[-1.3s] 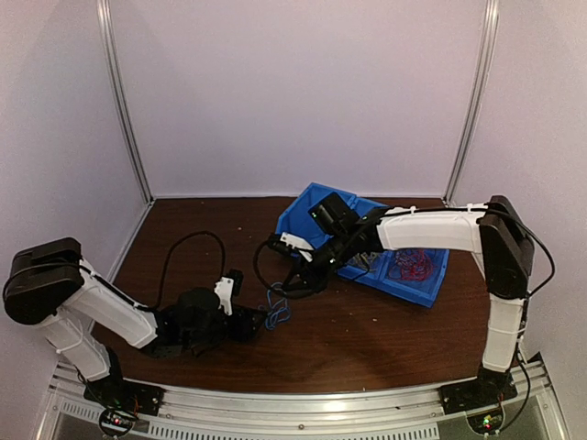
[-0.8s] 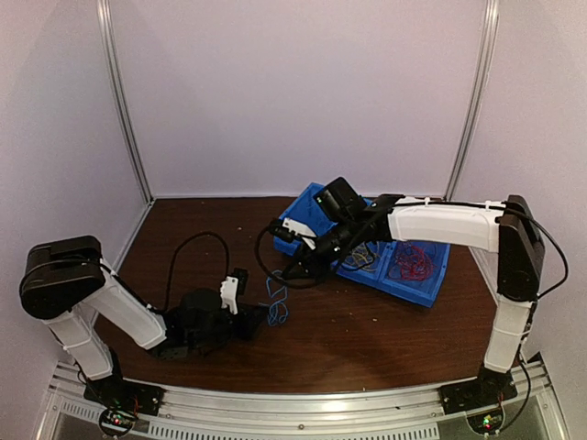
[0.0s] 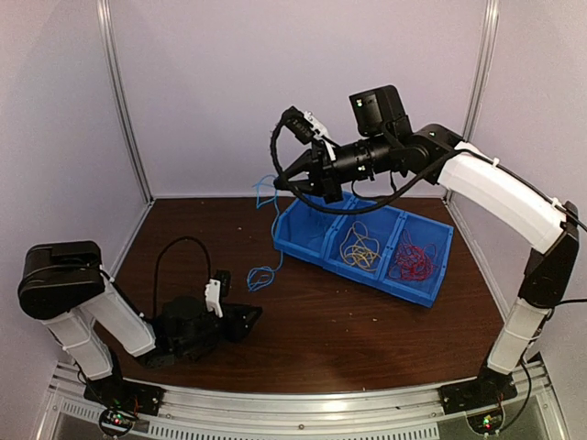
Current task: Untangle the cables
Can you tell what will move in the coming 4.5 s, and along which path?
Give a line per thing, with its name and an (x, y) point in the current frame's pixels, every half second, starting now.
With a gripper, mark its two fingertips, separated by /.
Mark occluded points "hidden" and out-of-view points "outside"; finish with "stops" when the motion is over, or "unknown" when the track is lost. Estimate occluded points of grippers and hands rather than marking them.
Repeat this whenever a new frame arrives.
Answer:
blue cable: (269, 235) (270, 235) (271, 230) (289, 207) (325, 175) (328, 183) (323, 209) (318, 221) stops
robot's left gripper: (252, 307)/(261, 310) (269, 277)/(279, 282) (275, 279)/(275, 279) (266, 299)/(266, 299) (259, 305)/(259, 305) (263, 293)/(263, 293) (300, 211)/(300, 211) (315, 200)/(315, 200) (321, 196)/(321, 196) (316, 199)/(329, 197)
robot's right gripper: (276, 185)/(276, 185) (278, 188)/(278, 187) (278, 189)/(278, 189) (326, 112)/(326, 112) (388, 69)/(388, 68) (394, 91)/(394, 91) (349, 164)/(349, 163) (337, 192)/(337, 192) (346, 178)/(357, 172) (391, 176)/(405, 169)

